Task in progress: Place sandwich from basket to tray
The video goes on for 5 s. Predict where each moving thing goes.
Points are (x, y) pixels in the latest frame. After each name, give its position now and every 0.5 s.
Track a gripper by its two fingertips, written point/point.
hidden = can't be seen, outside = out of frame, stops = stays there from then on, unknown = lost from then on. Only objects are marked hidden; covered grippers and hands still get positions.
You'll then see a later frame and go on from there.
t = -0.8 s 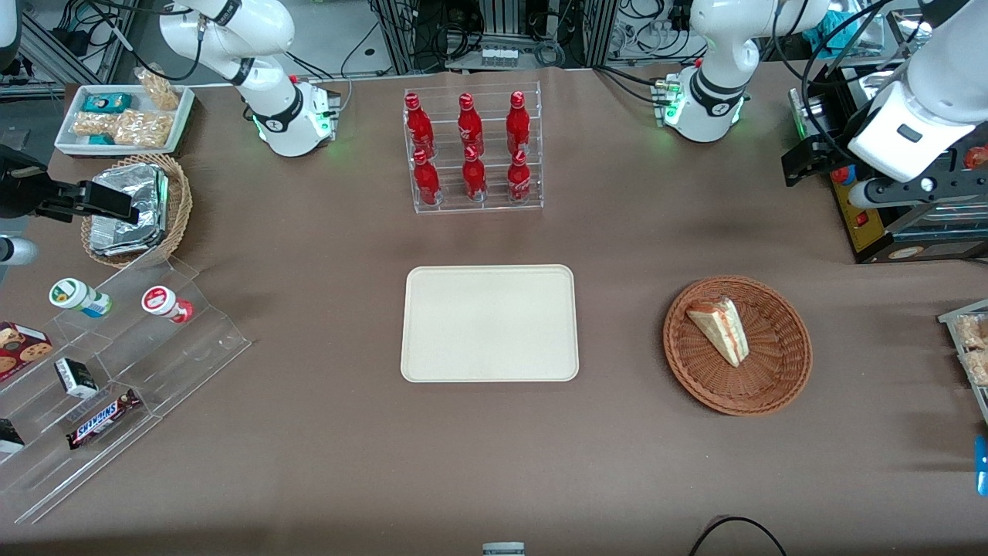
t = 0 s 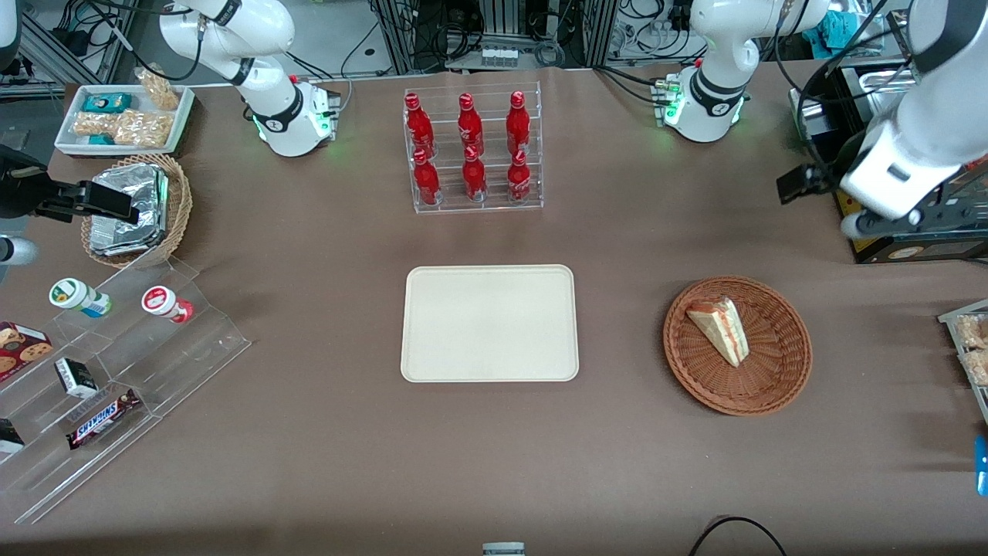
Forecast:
wedge sandwich: (719, 329) (719, 329) (719, 329) (719, 329) (719, 329) (696, 324) (561, 311) (511, 316) stops
gripper: (785, 198)/(847, 190) (742, 277)/(790, 264) (719, 304)/(756, 280) (708, 326)/(739, 300) (711, 324)/(727, 310) (694, 309)/(702, 304) (552, 287)/(560, 286) (506, 297)/(515, 295) (504, 305)/(541, 298) (588, 294)/(637, 282) (735, 252)/(790, 239)

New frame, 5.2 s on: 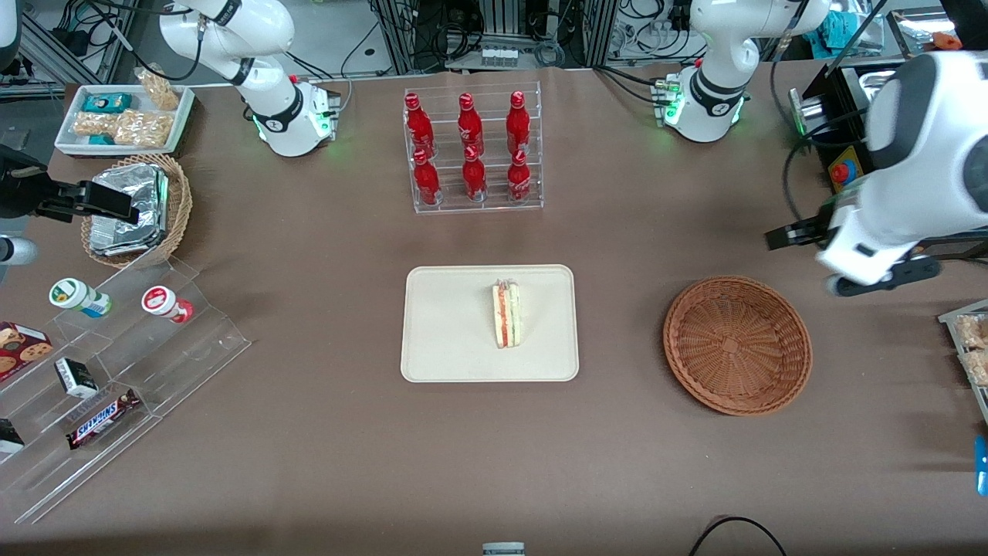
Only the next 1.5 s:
gripper: (777, 241)/(833, 226) (818, 193)/(883, 185) (809, 185)/(876, 180) (811, 182)/(877, 171)

